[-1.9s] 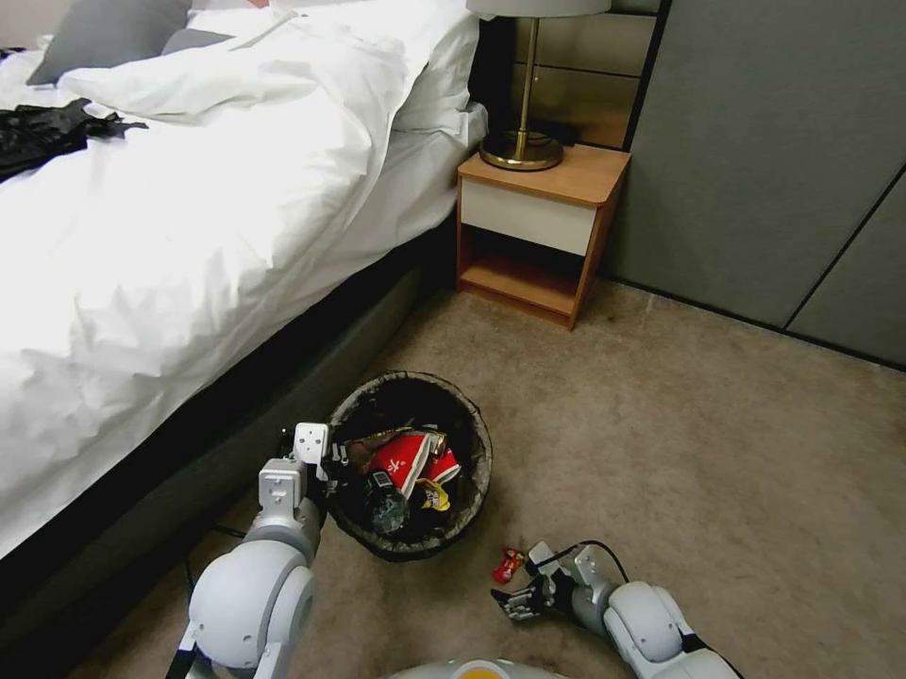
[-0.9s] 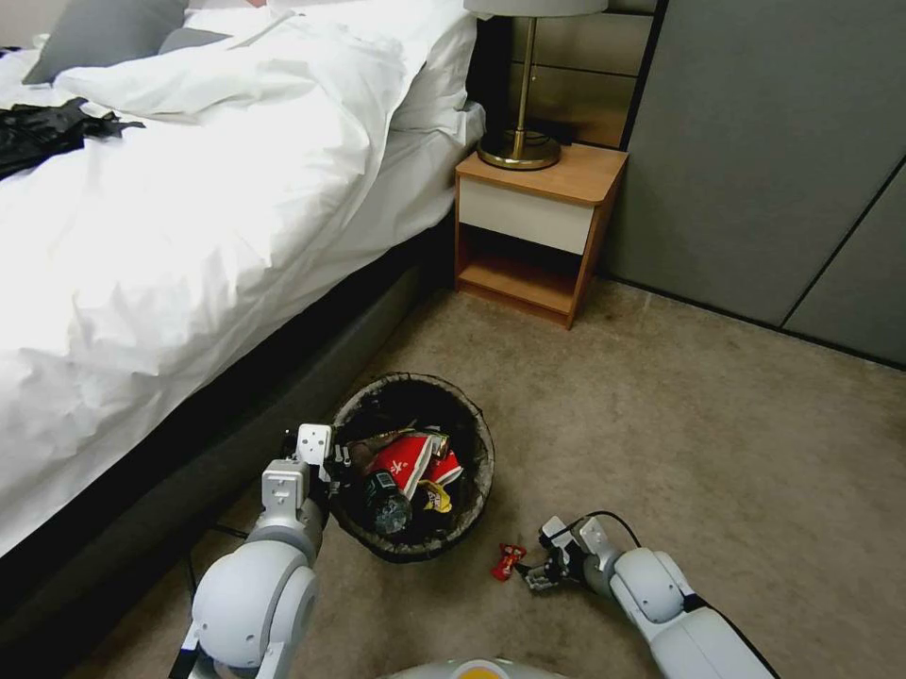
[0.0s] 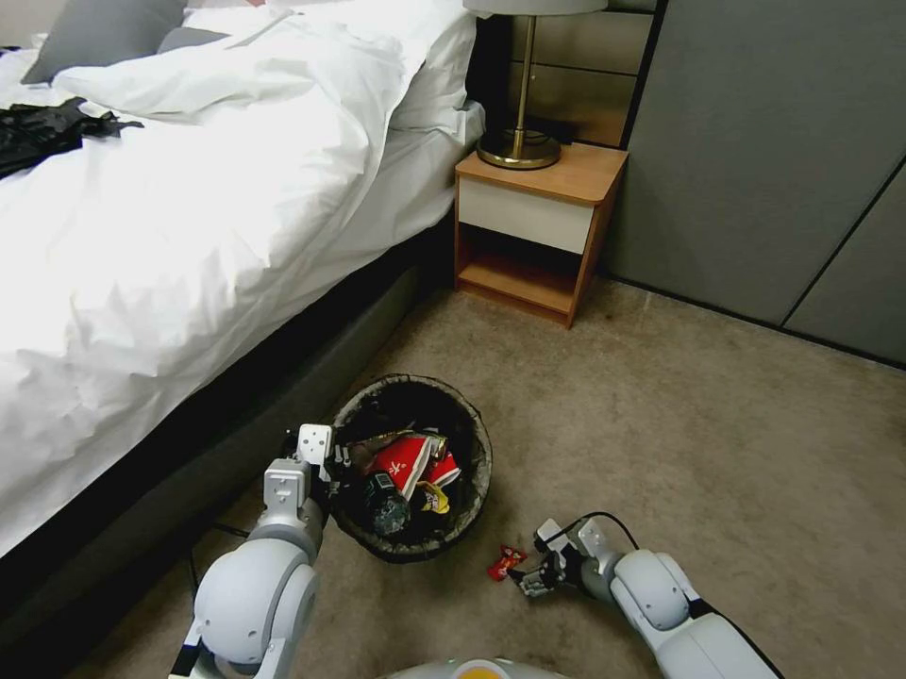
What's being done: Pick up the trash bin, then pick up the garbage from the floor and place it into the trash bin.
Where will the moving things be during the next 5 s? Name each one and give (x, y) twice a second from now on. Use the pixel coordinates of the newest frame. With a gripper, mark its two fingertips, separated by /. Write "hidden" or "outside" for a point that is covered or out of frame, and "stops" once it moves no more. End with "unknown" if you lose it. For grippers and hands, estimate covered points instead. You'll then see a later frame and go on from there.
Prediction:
small red snack wrapper: (505, 563) (505, 563) (505, 563) (505, 563) (506, 563) (506, 564) (507, 564) (509, 571) (513, 568) (531, 513) (527, 451)
robot's right gripper: (545, 538)/(511, 573) (536, 524)/(502, 558) (525, 528)/(491, 562) (525, 536)/(491, 571) (522, 538)/(490, 571) (517, 550)/(495, 574) (513, 557)/(498, 574) (512, 560)/(511, 562) (514, 554)/(514, 554) (528, 496)/(528, 496) (549, 438)/(548, 438)

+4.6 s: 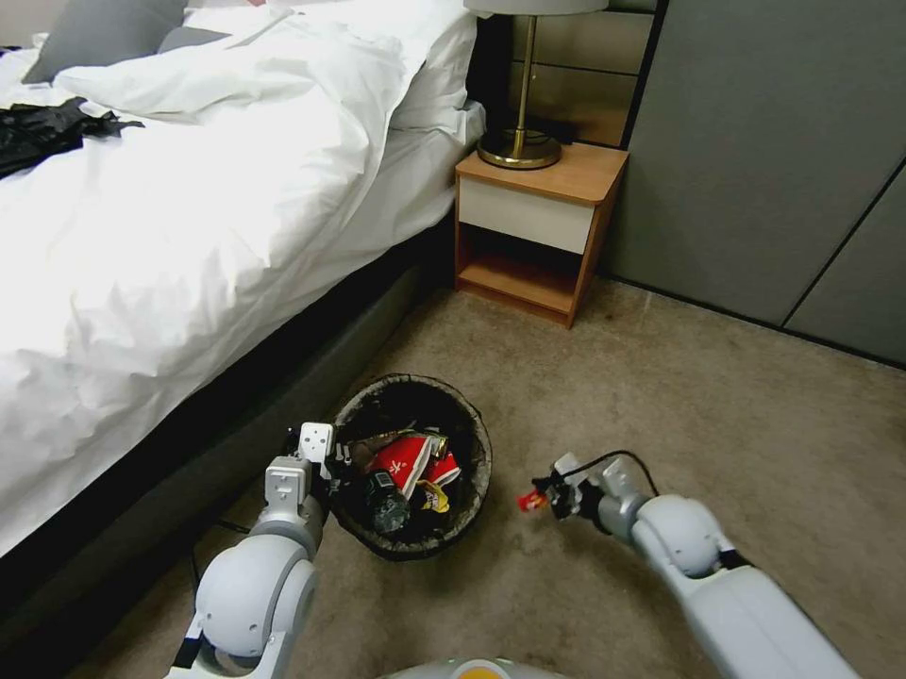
trash bin with black liner: (409, 467) (411, 468) (413, 468) (413, 468) (412, 468) (412, 467) (411, 466) (409, 463) (403, 457) (396, 454) (394, 453)
small red snack wrapper: (535, 499) (524, 439) (514, 378) (459, 397) (416, 416) (396, 427) (391, 455) (389, 450) (383, 445) (373, 444) (369, 445)
robot's left gripper: (339, 427)/(340, 427) (340, 427)/(340, 427) (342, 428)/(343, 428) (342, 428)/(342, 428) (340, 428)/(340, 428) (341, 428)/(341, 428) (341, 426)/(341, 427) (337, 424)/(337, 424) (331, 417)/(331, 417) (325, 417)/(326, 417) (318, 416)/(319, 416)
robot's right gripper: (535, 482)/(535, 482) (549, 424)/(549, 424) (514, 354)/(513, 355) (450, 375)/(449, 376) (403, 395)/(403, 395) (389, 401)/(389, 401) (402, 393)/(385, 417) (427, 341)/(390, 384) (696, 207)/(620, 229) (871, 364)/(768, 353) (829, 388)/(737, 373)

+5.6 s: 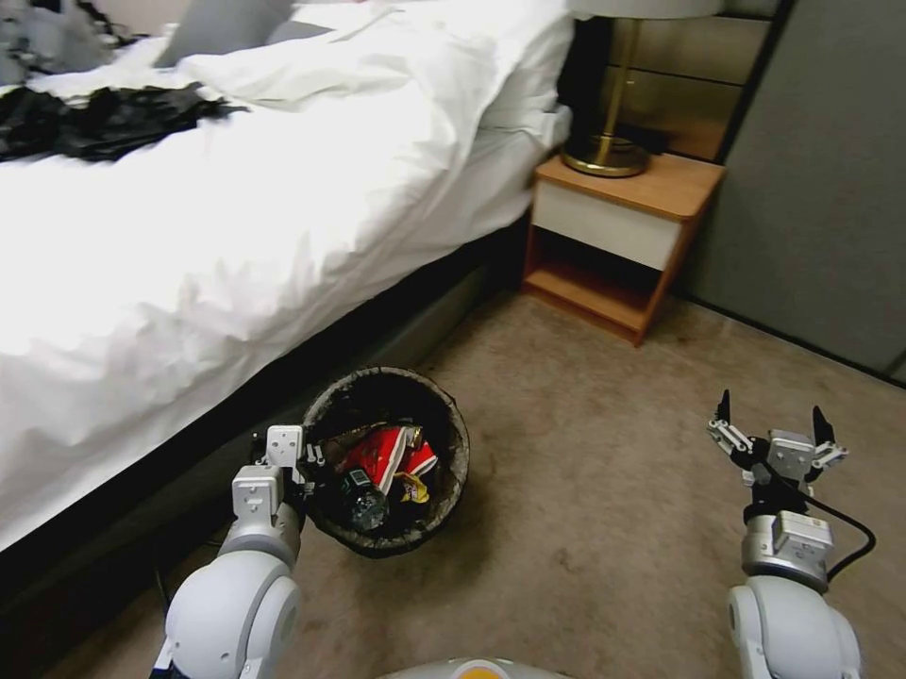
trash bin with black liner: (385, 461) (379, 461) (377, 470) (374, 478) (371, 486) (367, 486) (370, 480) stops
small red snack wrapper: (358, 454) (351, 455) (350, 463) (348, 471) (346, 477) (343, 478) (349, 471) stops
robot's left gripper: (309, 427)/(309, 427) (302, 425)/(302, 425) (302, 427)/(302, 427) (300, 435)/(300, 435) (288, 455)/(289, 455) (288, 450)/(288, 450) (292, 446)/(292, 446) stops
robot's right gripper: (818, 408)/(730, 392) (793, 412)/(708, 398) (778, 407)/(695, 395) (774, 416)/(691, 404) (788, 422)/(702, 409) (772, 415)/(689, 404) (772, 416)/(689, 406) (766, 415)/(684, 406) (759, 416)/(678, 408) stops

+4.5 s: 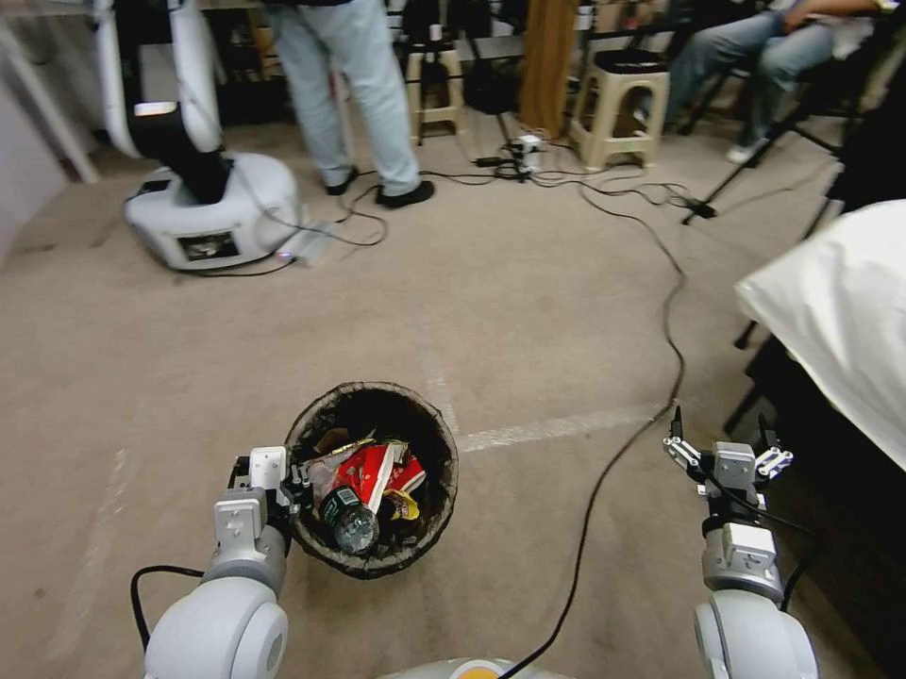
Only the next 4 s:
trash bin with black liner: (372, 480) (372, 475) (372, 471) (381, 470) (362, 494) (367, 519) (324, 493) (309, 484) (311, 487)
small red snack wrapper: (353, 471) (353, 467) (354, 463) (365, 463) (341, 487) (351, 509) (322, 501) (317, 503) (323, 509)
robot's left gripper: (293, 448)/(293, 448) (295, 445)/(295, 445) (293, 439)/(294, 439) (304, 432)/(305, 432) (289, 453)/(290, 453) (297, 478)/(298, 478) (282, 457)/(306, 459) (242, 373)/(322, 381) (249, 354)/(334, 356)
robot's right gripper: (760, 417)/(679, 409) (756, 419)/(676, 412) (753, 422)/(674, 415) (743, 414)/(666, 410) (737, 412)/(660, 409) (736, 419)/(660, 416) (731, 421)/(656, 419) (742, 413)/(662, 410) (762, 385)/(671, 382)

